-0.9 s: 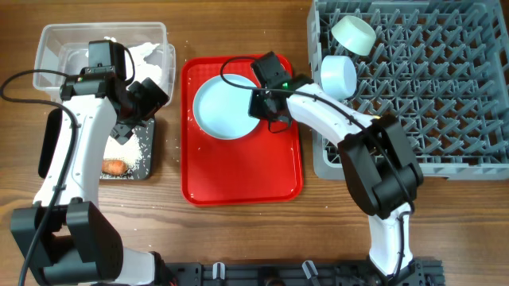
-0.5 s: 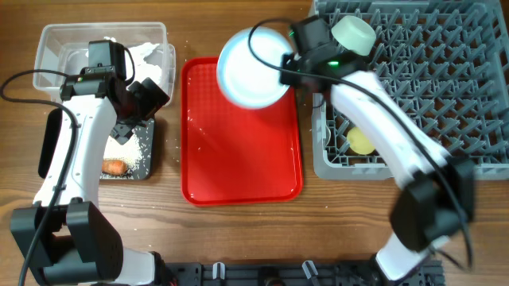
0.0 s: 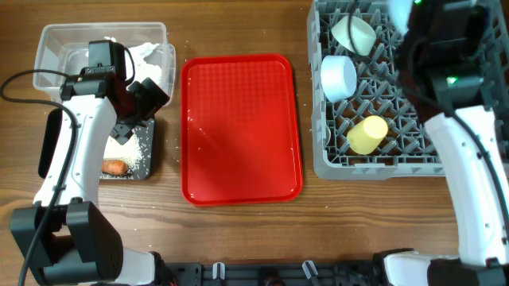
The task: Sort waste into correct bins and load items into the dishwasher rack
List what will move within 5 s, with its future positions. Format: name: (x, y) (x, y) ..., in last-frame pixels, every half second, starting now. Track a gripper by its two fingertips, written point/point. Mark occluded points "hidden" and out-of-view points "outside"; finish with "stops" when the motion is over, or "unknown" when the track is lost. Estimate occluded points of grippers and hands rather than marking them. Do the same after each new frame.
light blue plate: (409, 8) hidden (402, 48) (407, 48) stops
robot's left gripper: (133, 130)/(162, 102) (133, 130)/(162, 102) (133, 130)/(162, 102) (133, 130)/(162, 102) (133, 130)/(162, 102) (133, 130)/(162, 102) (133, 130)/(162, 102) (133, 130)/(162, 102) (133, 130)/(162, 102) (133, 130)/(162, 102) (108, 75)/(140, 48)
robot's right gripper: outside (458, 23)/(458, 23) (412, 36)/(449, 28) (378, 36)/(438, 26) (308, 90)/(352, 66) (318, 62)/(368, 41) (353, 89)/(406, 76) (343, 146)/(386, 135) (336, 156)/(376, 143) stops

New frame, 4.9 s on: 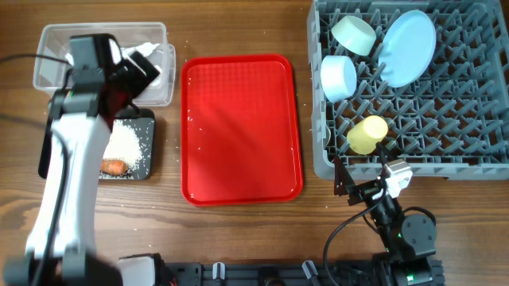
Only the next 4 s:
robot's left gripper: (121, 95)/(151, 67) (111, 124)/(148, 111) (127, 147)/(163, 141) (128, 150)/(164, 145) (131, 154)/(166, 148) stops

